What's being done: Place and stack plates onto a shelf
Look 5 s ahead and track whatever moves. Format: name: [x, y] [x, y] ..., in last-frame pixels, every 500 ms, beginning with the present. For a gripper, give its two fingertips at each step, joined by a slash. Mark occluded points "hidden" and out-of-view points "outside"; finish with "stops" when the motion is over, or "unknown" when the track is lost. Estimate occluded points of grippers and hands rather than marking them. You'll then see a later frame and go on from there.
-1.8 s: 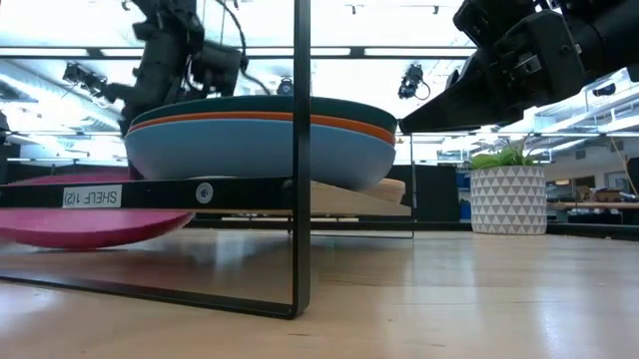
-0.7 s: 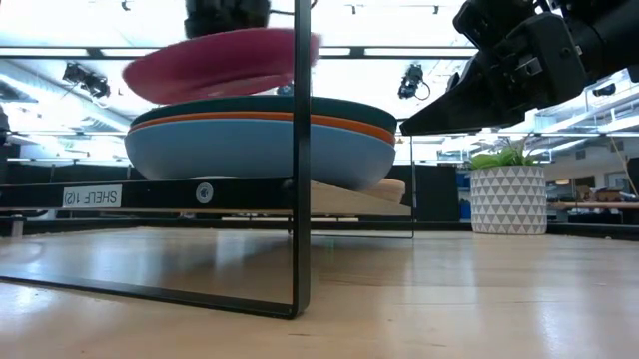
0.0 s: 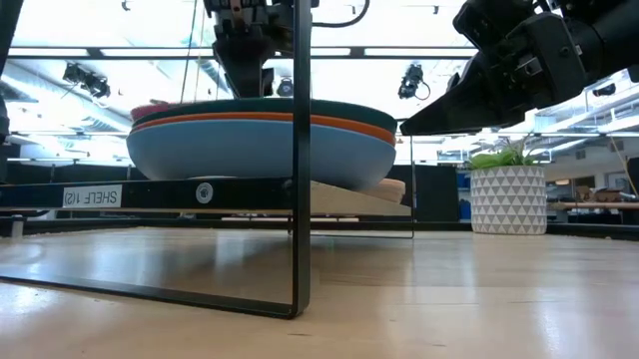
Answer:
salmon pink plate: hidden hidden hidden hidden hidden hidden [591, 120] [482, 52] [425, 35] [403, 24] [377, 32]
robot's left gripper: [257, 119]/[256, 113] [235, 89]/[229, 76] [210, 58]/[197, 47] [214, 63]/[198, 56] [208, 41]/[193, 32] [222, 32]/[207, 24] [273, 14]/[251, 18] outside outside/[325, 6] outside outside/[325, 5]
robot's right gripper: [403, 130]/[400, 132] [406, 136]/[403, 138] [422, 117]/[418, 122] [611, 173]/[590, 175] outside outside [605, 155]/[605, 155] [484, 112]/[484, 113] [431, 86]/[431, 87] [404, 75]/[405, 76] [407, 40]/[410, 54]

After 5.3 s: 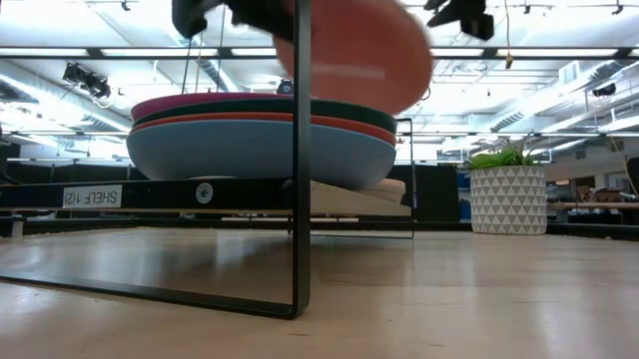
salmon pink plate: [351, 55] [335, 110] [338, 147] [339, 175] [339, 183] stops
robot's left gripper: [316, 37]/[311, 42] [317, 101]/[313, 103] [322, 136]/[316, 140] [330, 96]/[312, 100] [253, 16]/outside outside outside outside outside outside outside
robot's right gripper: [422, 12]/[425, 26] outside/[430, 11] [426, 8]/[428, 22] [426, 8]/[428, 22] [434, 17]/[435, 30] [439, 20]/[438, 34] [430, 2]/[428, 16] [431, 2]/[428, 16] outside/[431, 11] stops

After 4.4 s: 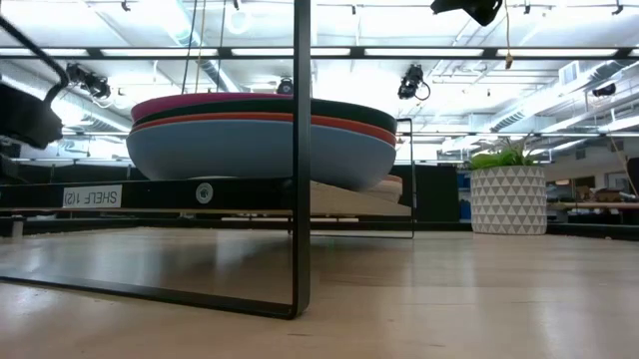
magenta plate: [236, 122] [239, 122] [243, 122] [243, 122] [243, 121] [251, 118] stops
pale grey plate: hidden hidden hidden hidden [287, 54] hidden [341, 177] stops
robot's left gripper: outside outside outside outside [254, 97]/[255, 95] [275, 149]/[276, 148] [288, 166]/[293, 163] [267, 133]/[271, 128] [236, 95]/[234, 85] [192, 84]/[186, 73] [175, 97]/[169, 88]
robot's right gripper: outside/[433, 9] outside/[433, 9] outside/[434, 9] outside/[432, 11] outside/[428, 14] outside/[427, 14] outside/[428, 14] [433, 8]/[430, 21] [435, 53]/[432, 64] [479, 100]/[477, 105] [501, 92]/[498, 97]

